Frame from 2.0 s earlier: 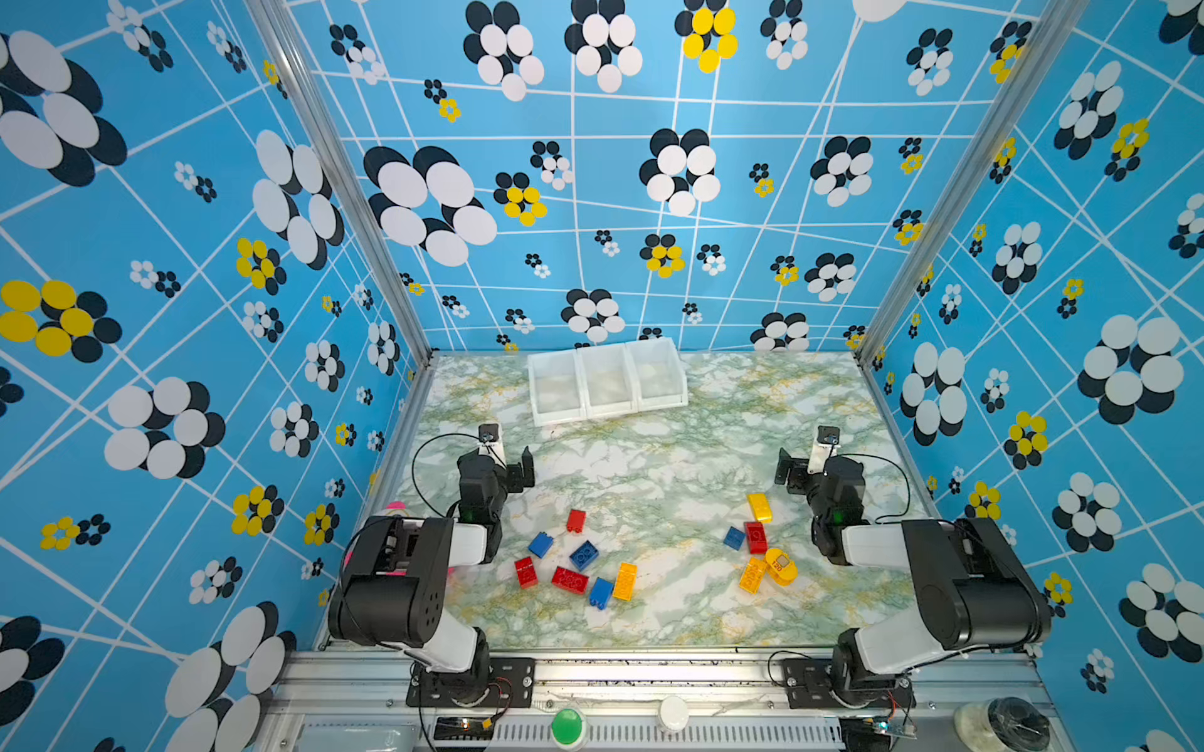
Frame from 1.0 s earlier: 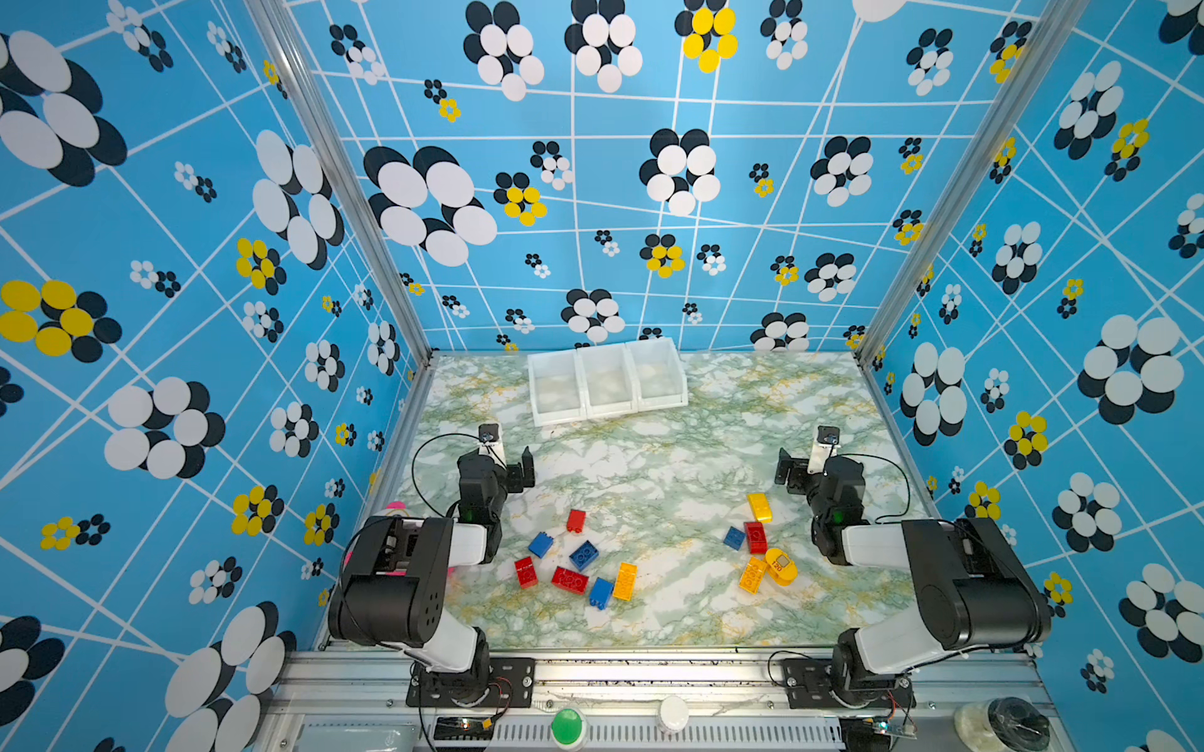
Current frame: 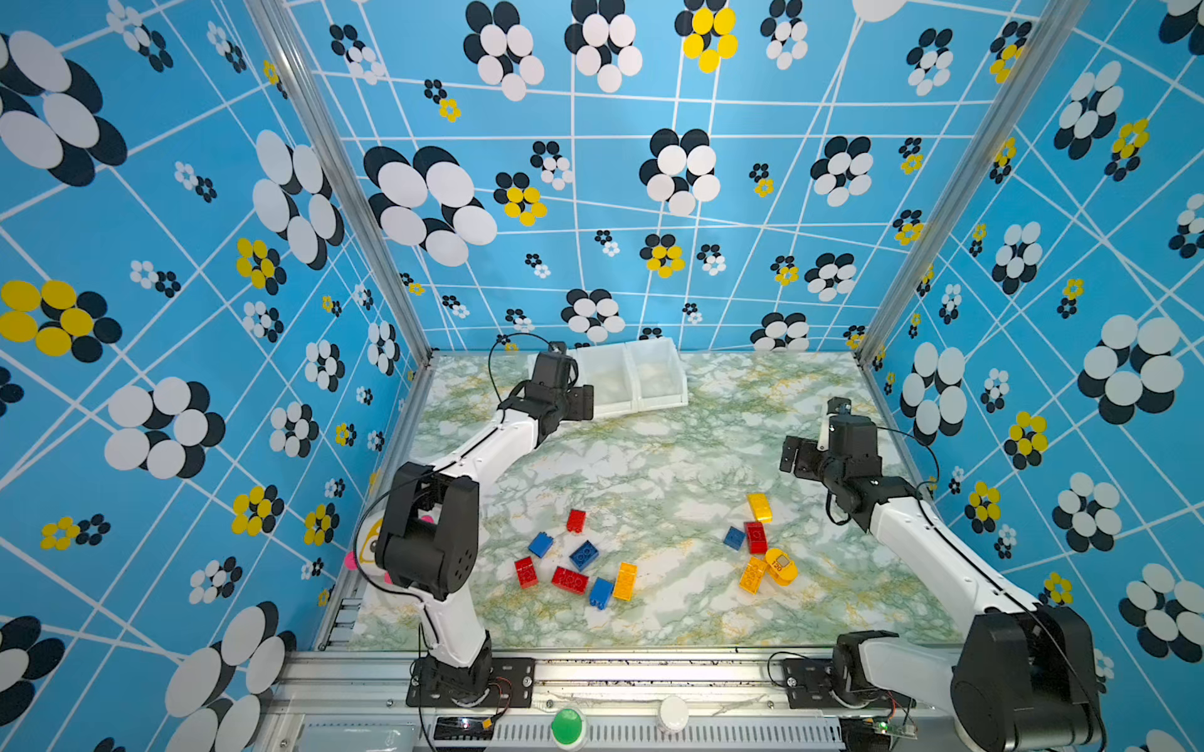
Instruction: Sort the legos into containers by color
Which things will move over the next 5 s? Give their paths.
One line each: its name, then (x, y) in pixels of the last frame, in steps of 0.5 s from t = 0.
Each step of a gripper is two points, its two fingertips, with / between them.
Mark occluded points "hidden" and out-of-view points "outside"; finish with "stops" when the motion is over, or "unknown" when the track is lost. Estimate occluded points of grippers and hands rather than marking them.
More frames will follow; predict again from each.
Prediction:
white three-compartment tray: (608, 380) (608, 380) (608, 380) (610, 382) (621, 399) (636, 425) (642, 439) stops
robot's left gripper: (548, 396)/(587, 397) (568, 389)/(600, 386) (576, 389)/(598, 387) (582, 393)/(591, 392) (590, 408)/(600, 408) (602, 438)/(612, 438) (610, 453)/(620, 453) (612, 457)/(625, 456) (608, 440)/(641, 436) (584, 456)/(620, 450) (555, 470)/(592, 459)
robot's right gripper: (785, 445)/(833, 453) (781, 444)/(828, 453) (778, 443)/(826, 451) (773, 445)/(820, 452) (774, 446)/(821, 454) (774, 446)/(822, 454) (776, 446)/(824, 454) (776, 449)/(825, 457) (772, 468)/(820, 479) (765, 501)/(805, 509) (755, 503)/(789, 507)

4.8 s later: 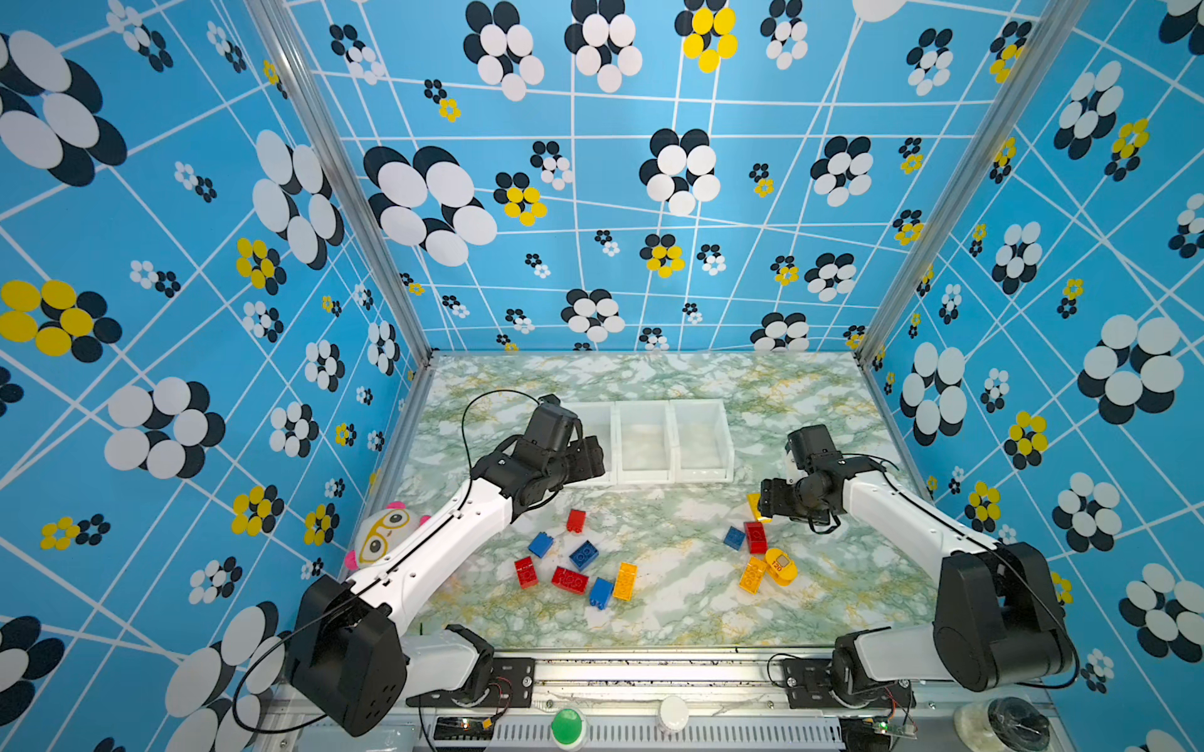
yellow rectangular brick: (760, 506) (760, 506) (760, 506) (760, 506) (762, 500) hidden hidden hidden (704, 446) (701, 454) (700, 457)
robot's right gripper: (759, 507)/(796, 513) (748, 503)/(779, 505) (749, 509)/(774, 509) (751, 509)/(765, 509) (751, 504)/(765, 504) (758, 483)/(772, 484) (732, 447)/(747, 447) (701, 444)/(715, 443) (694, 445)/(707, 443) (691, 445)/(710, 444) (704, 448)/(730, 447)

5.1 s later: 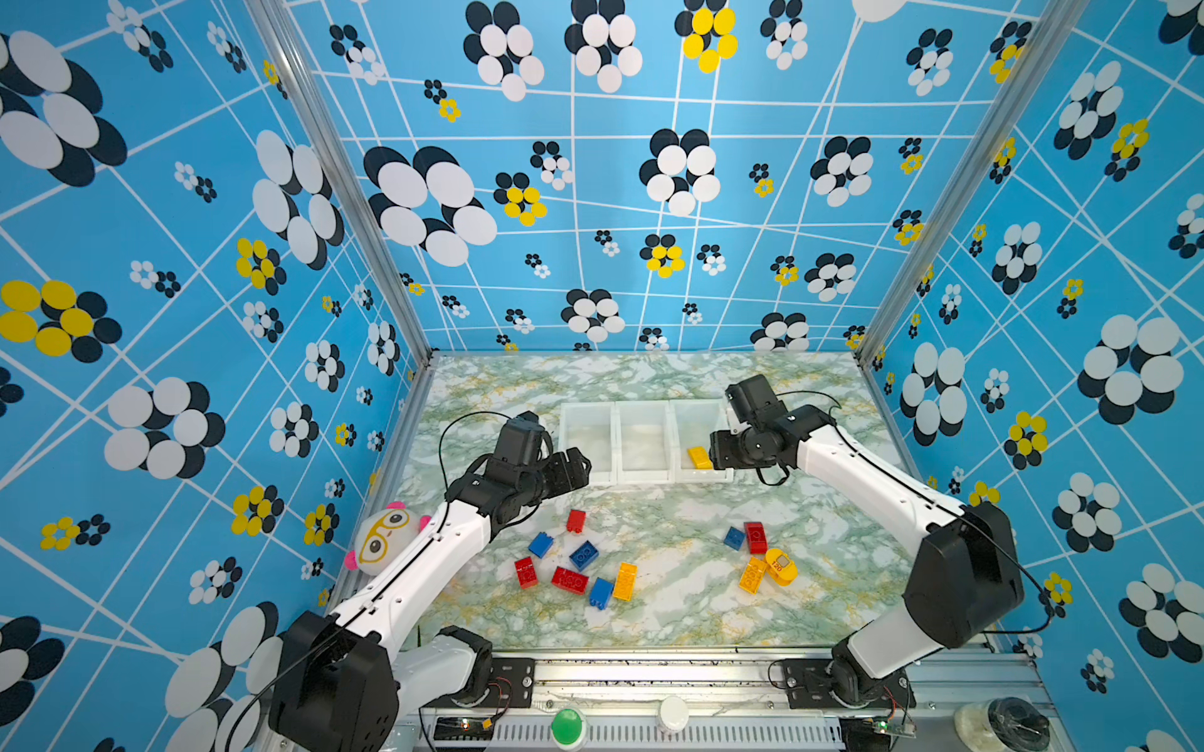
robot's right gripper: (711, 456)/(739, 455) (751, 530)/(787, 533) (766, 557)/(809, 566) (765, 556)/(807, 566) (770, 561)/(812, 571) (763, 562)/(801, 572) (764, 565)/(799, 574) (764, 564)/(805, 573) (767, 567)/(799, 572) (769, 564)/(793, 568) (770, 544)/(794, 549)

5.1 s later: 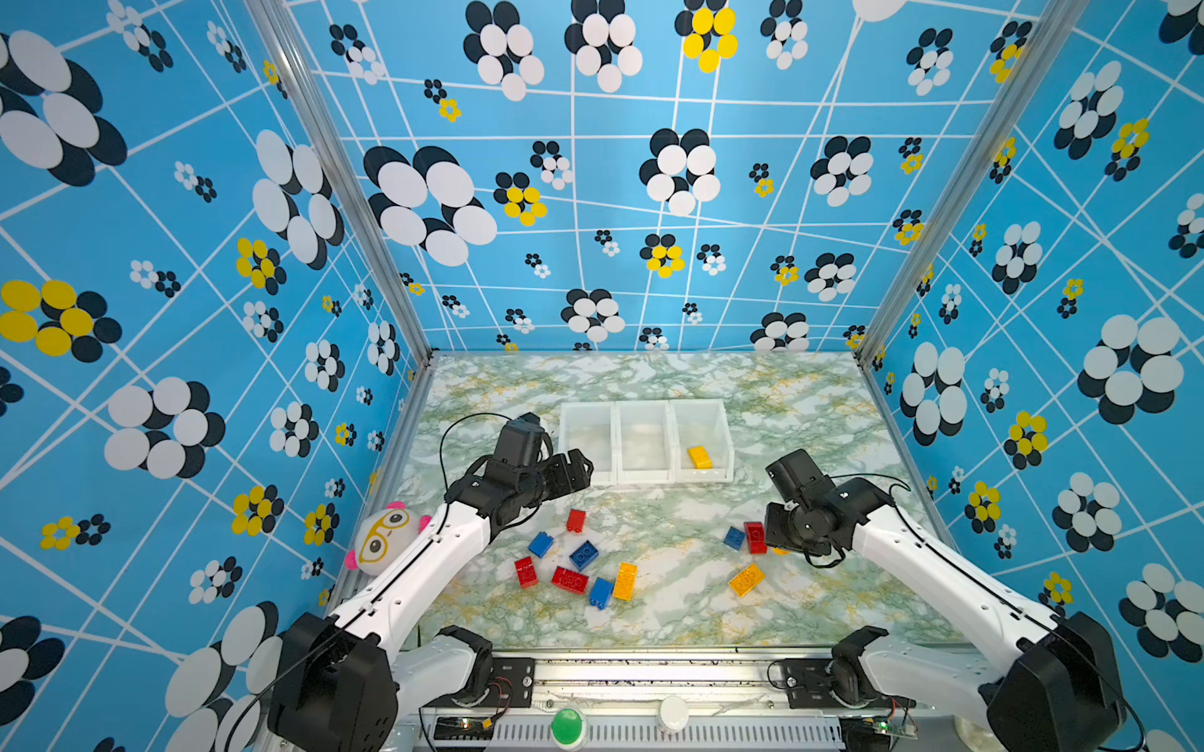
rounded yellow brick: (781, 540) (758, 489) (714, 444) (692, 427) (694, 429) stops
robot's left gripper: (554, 481)/(592, 467) (554, 481)/(592, 467) (553, 480)/(591, 466) (551, 486)/(589, 472) (551, 486)/(589, 472) (550, 489)/(588, 475) (547, 496)/(586, 483) (547, 505)/(588, 497) (556, 506)/(593, 507) (563, 518)/(594, 523) (564, 522)/(593, 527)
robot's right gripper: (767, 534)/(791, 539) (742, 484)/(765, 488) (700, 439)/(721, 439) (678, 426)/(697, 425) (681, 424)/(700, 424) (686, 434)/(706, 434) (688, 444)/(715, 444) (699, 443)/(730, 444) (711, 475)/(745, 478) (718, 478)/(752, 483) (719, 480)/(753, 485)

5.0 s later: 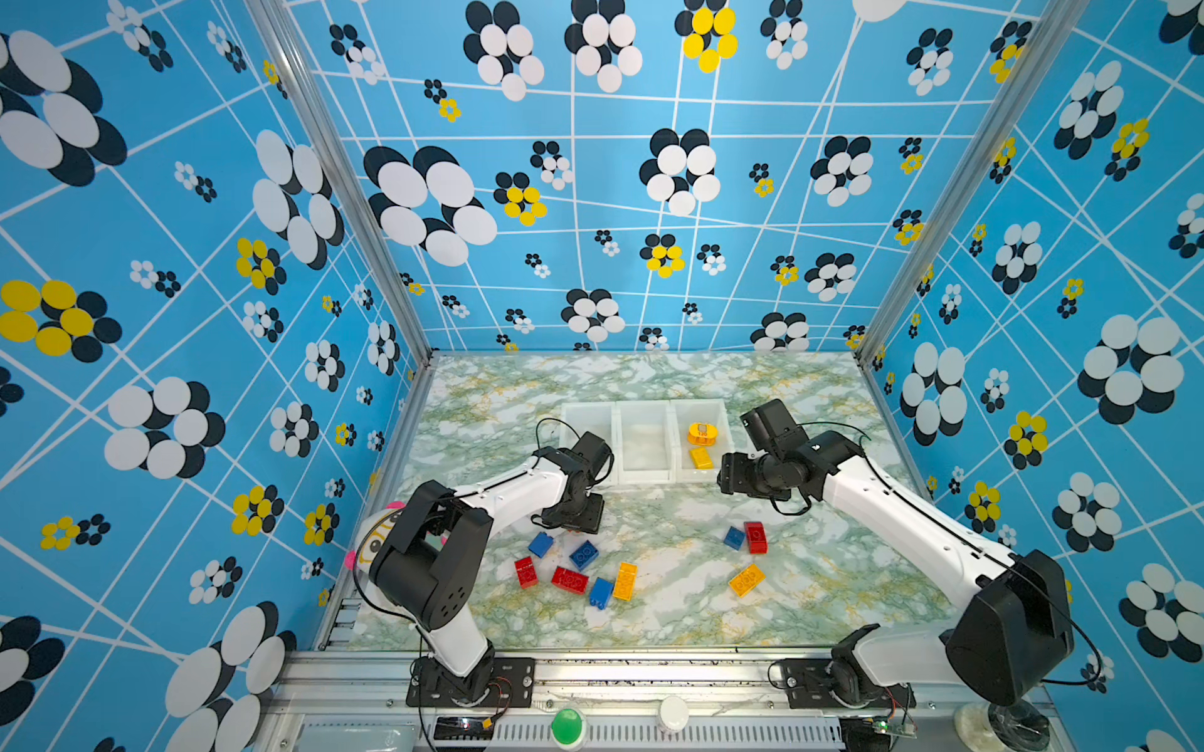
small red brick: (576, 521) (576, 521) hidden hidden hidden hidden hidden (589, 459) (589, 459) (589, 459) hidden
robot's left gripper: (564, 522)/(593, 527) (570, 523)/(589, 527) (574, 517)/(589, 520) (577, 482)/(593, 484) (577, 449)/(593, 450) (580, 442)/(595, 443) (584, 445)/(599, 446) (580, 446)/(603, 448) (579, 440)/(606, 440) (571, 446)/(606, 444) (569, 458)/(608, 453)
robot's right gripper: (719, 480)/(753, 485) (719, 481)/(753, 486) (720, 480)/(754, 485) (721, 484)/(755, 489) (719, 488)/(753, 494) (719, 488)/(753, 494) (719, 488)/(753, 494) (719, 487)/(753, 494) (719, 488)/(754, 494) (721, 502)/(757, 509) (717, 522)/(754, 533)

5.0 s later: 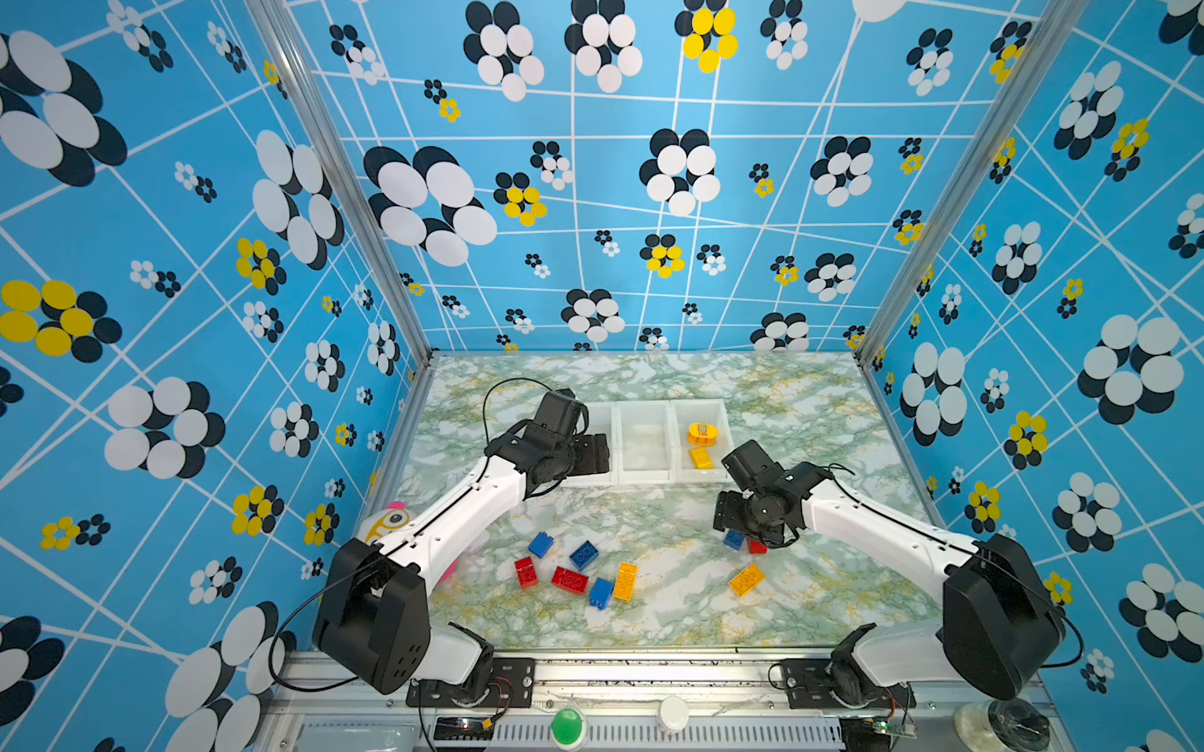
small blue brick: (734, 538) (734, 538) (734, 538) (734, 538) hidden hidden hidden hidden (641, 451) stops
robot's left gripper: (569, 458)/(608, 453) (568, 458)/(609, 454) (568, 459)/(609, 454) (566, 465)/(607, 460) (560, 469)/(602, 463) (554, 479)/(596, 472) (546, 489)/(589, 481) (540, 498)/(583, 489) (538, 499)/(581, 489) (535, 503)/(580, 493) (526, 519)/(571, 511)
robot's right gripper: (717, 522)/(754, 533) (711, 525)/(746, 538) (711, 530)/(743, 542) (718, 534)/(735, 540) (712, 527)/(727, 532) (686, 484)/(701, 487) (652, 444)/(667, 445) (629, 437)/(643, 436) (633, 444)/(650, 443) (631, 446)/(653, 444) (638, 445)/(665, 444)

